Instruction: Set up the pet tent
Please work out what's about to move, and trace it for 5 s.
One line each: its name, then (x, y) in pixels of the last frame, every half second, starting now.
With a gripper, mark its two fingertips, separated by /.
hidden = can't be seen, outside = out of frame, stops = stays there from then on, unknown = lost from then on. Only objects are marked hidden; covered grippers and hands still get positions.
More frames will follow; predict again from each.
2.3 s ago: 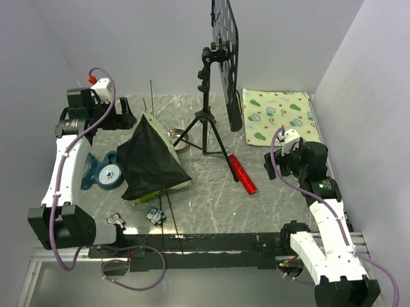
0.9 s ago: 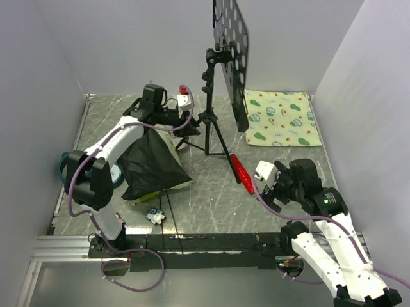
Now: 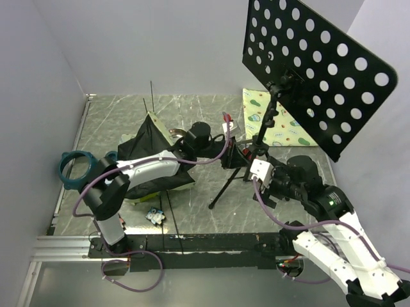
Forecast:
black perforated music stand: (306, 96) (300, 94) (293, 93) (293, 93) (295, 92) (319, 93) (334, 93) (345, 89) (351, 86) stops
red glitter microphone: (252, 162) (255, 165) (258, 167) (258, 167) (258, 167) (255, 162) (263, 162) (271, 158) (277, 155) stops
robot's left gripper: (249, 163)/(250, 164) (225, 158)/(230, 168) (183, 147)/(191, 157) (178, 150)/(187, 158) (176, 148)/(185, 156) (173, 147)/(182, 155) (173, 147)/(182, 155) (174, 148)/(183, 156) (175, 148)/(183, 156) (174, 148)/(183, 157) (172, 149)/(183, 159)
robot's right gripper: (256, 194)/(264, 171) (252, 178)/(263, 156) (229, 183)/(233, 159) (211, 192)/(210, 167) (218, 190)/(217, 169) (242, 201)/(241, 186) (270, 213)/(269, 196) (285, 209)/(285, 193) (300, 211)/(301, 195) (303, 211)/(303, 192) (289, 203)/(289, 180)

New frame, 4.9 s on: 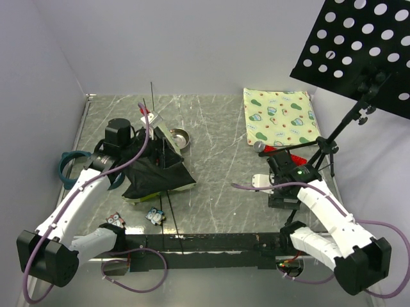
green and black pet tent with poles: (153, 161) (153, 161) (153, 161) (153, 161) (155, 154) (166, 134) (185, 120) (199, 121) (206, 125) (195, 120) (195, 116)
steel pet bowl: (177, 139) (177, 139) (177, 139) (177, 139) hidden hidden (177, 139) (177, 139) (177, 139) (160, 152) (147, 148)
robot's left gripper: (173, 149)/(183, 158) (168, 149)/(180, 159) (124, 134)/(140, 139) (123, 140)/(139, 144) (122, 129)/(135, 129) (113, 110)/(125, 109) (138, 122)/(146, 118) (172, 134)/(176, 129) (170, 138)/(176, 132) (116, 124)/(126, 119) (171, 141)/(177, 142)
robot's right gripper: (293, 203)/(293, 181) (272, 200)/(274, 176) (217, 165)/(227, 144) (182, 170)/(191, 158) (174, 159)/(174, 159) (179, 120)/(179, 120) (200, 97)/(200, 97) (219, 90)/(219, 90) (221, 107)/(221, 107) (203, 104)/(203, 104) (224, 92)/(224, 92)

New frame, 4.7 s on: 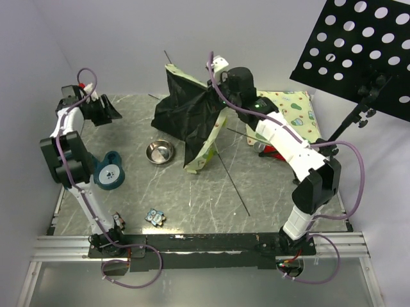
green and black pet tent with poles: (193, 118) (196, 116) (198, 114) (187, 133) (177, 155) (176, 160) (178, 163) (175, 171) (172, 173) (172, 168) (164, 147)
steel pet bowl: (160, 152) (142, 147) (123, 142) (114, 140) (112, 139) (112, 139) hidden hidden (112, 139) stops
robot's left gripper: (113, 121)/(122, 117) (182, 155)/(188, 154) (149, 137)/(157, 132) (135, 132)/(142, 125) (115, 128)/(124, 119) (112, 124)/(125, 132) (148, 155)/(150, 167) (137, 164)/(140, 179) (121, 119)/(124, 135) (127, 140)/(127, 146) (107, 125)/(107, 125)
robot's right gripper: (208, 97)/(208, 97) (226, 97)/(226, 97) (217, 91)/(217, 91) (183, 120)/(183, 120) (165, 181)/(165, 174) (190, 156)/(197, 143) (214, 175)/(224, 166) (217, 175)/(220, 172) (222, 177)/(229, 169) (231, 181)/(231, 181) (205, 162)/(205, 162)

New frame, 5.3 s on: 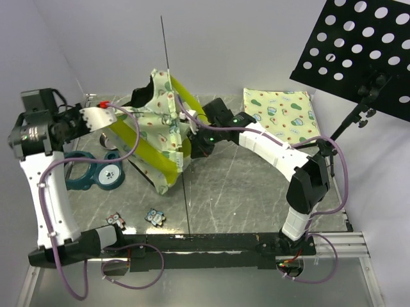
green and black pet tent with poles: (156, 131) (149, 106) (182, 121) (201, 132) (201, 130) (202, 128) (205, 132) (208, 139) (210, 138) (213, 145) (216, 146)
robot's left gripper: (78, 122)/(78, 122) (66, 122)/(66, 122) (125, 142)/(125, 142) (127, 145)/(127, 145) (134, 145)/(134, 145) (148, 139)/(148, 139) (150, 139)/(150, 139) (152, 142)/(152, 142) (153, 143)/(153, 143) (152, 140)/(155, 145) (113, 135)/(129, 144)
robot's right gripper: (191, 158)/(191, 158) (172, 152)/(172, 152) (212, 145)/(220, 138) (217, 142)/(227, 137) (206, 146)/(209, 145) (211, 137)/(221, 132) (198, 128)/(202, 112) (164, 137)/(162, 123) (157, 144)/(155, 136) (155, 141)/(155, 141) (162, 132)/(162, 132)

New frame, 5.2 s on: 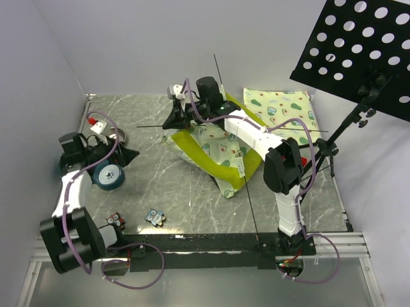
green and black pet tent with poles: (217, 145) (217, 141) (218, 141) (210, 137) (208, 141) (203, 146) (200, 151) (199, 152) stops
robot's left gripper: (124, 143)/(138, 152) (145, 133)/(157, 145) (165, 130)/(171, 139) (156, 129)/(156, 129) (148, 134)/(148, 134) (147, 136)/(147, 136) (147, 140)/(147, 140) (146, 142)/(146, 142) (138, 134)/(144, 144) (130, 129)/(139, 146) (149, 137)/(150, 140)
robot's right gripper: (162, 128)/(162, 128) (160, 121)/(160, 121) (158, 122)/(158, 122) (167, 123)/(167, 123) (177, 125)/(177, 125) (167, 132)/(166, 125) (165, 139)/(165, 128) (166, 144)/(165, 128) (166, 143)/(166, 143) (167, 137)/(167, 137) (168, 138)/(168, 138)

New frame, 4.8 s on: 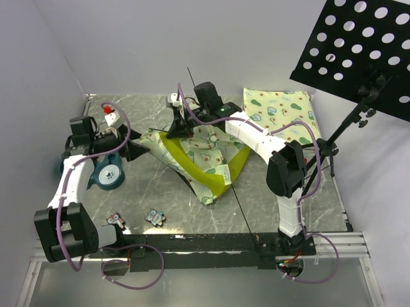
green and black pet tent with poles: (200, 155) (200, 155) (196, 157) stops
robot's left gripper: (142, 136)/(149, 148) (148, 138)/(148, 138) (144, 138)/(144, 138) (144, 134)/(144, 134) (145, 138)/(145, 138) (145, 138)/(145, 138) (145, 138)/(145, 138) (135, 140)/(135, 140) (138, 141)/(138, 141) stops
robot's right gripper: (167, 137)/(167, 137) (168, 140)/(168, 137) (164, 134)/(163, 131) (160, 144)/(160, 142) (159, 135)/(159, 132) (160, 137)/(160, 134) (159, 141)/(159, 137) (165, 136)/(165, 136) (165, 136)/(165, 136) (163, 140)/(163, 140) (160, 141)/(160, 141)

